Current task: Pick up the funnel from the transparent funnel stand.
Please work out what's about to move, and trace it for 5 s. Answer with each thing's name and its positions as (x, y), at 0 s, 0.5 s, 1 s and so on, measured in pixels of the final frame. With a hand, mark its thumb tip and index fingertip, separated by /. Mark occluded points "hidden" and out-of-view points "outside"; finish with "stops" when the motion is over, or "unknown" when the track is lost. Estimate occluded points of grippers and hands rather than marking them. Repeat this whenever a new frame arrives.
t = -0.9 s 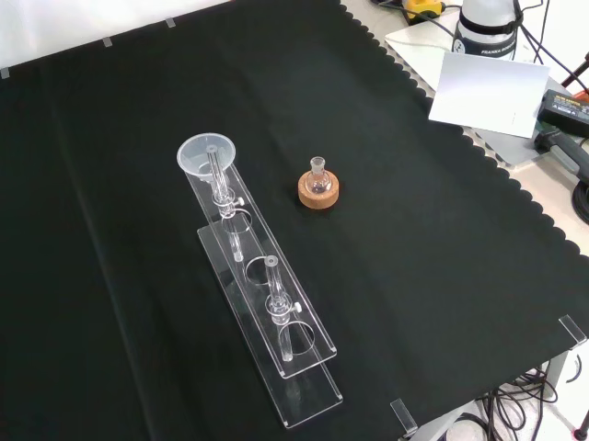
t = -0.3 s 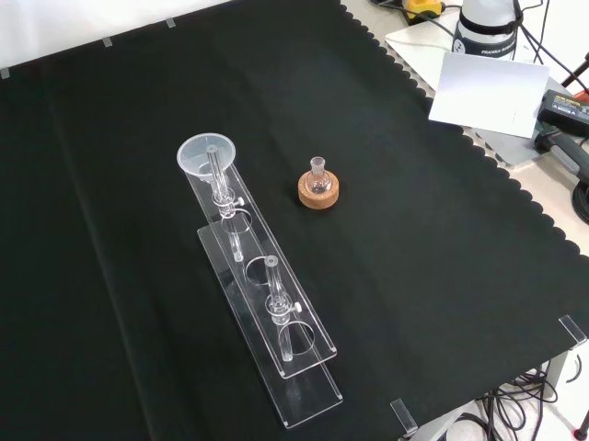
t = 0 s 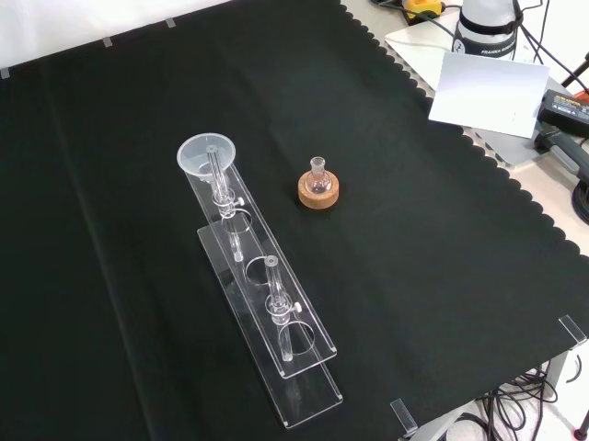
five-fingered robot hand: outside outside outside (247, 15)/(178, 1) (249, 51)/(174, 40) (257, 81)/(171, 66) (260, 118)/(171, 114) (260, 143)/(170, 147) (257, 150)/(170, 160) (256, 149)/(170, 165) (253, 153)/(168, 170)

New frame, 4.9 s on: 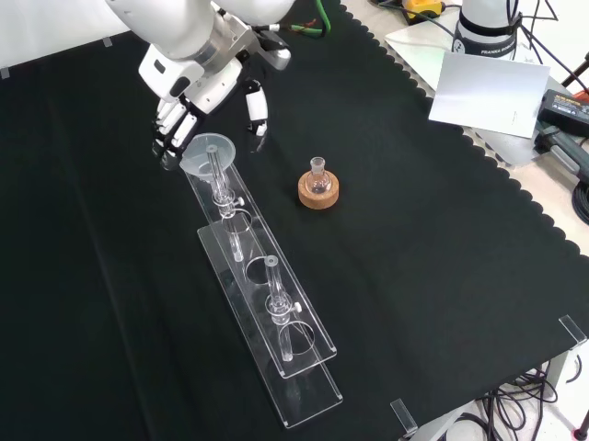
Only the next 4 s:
translucent plastic funnel: (206, 161) (206, 161) (208, 160) (211, 159) (209, 129) (211, 100) (231, 78) (260, 73) (289, 67)
five-fingered robot hand: (254, 152)/(168, 168) (250, 159)/(167, 176) (248, 162)/(169, 176) (246, 165)/(172, 175) (244, 142)/(167, 140) (247, 118)/(167, 106) (268, 97)/(188, 81) (295, 91)/(218, 75) (322, 84)/(248, 68)

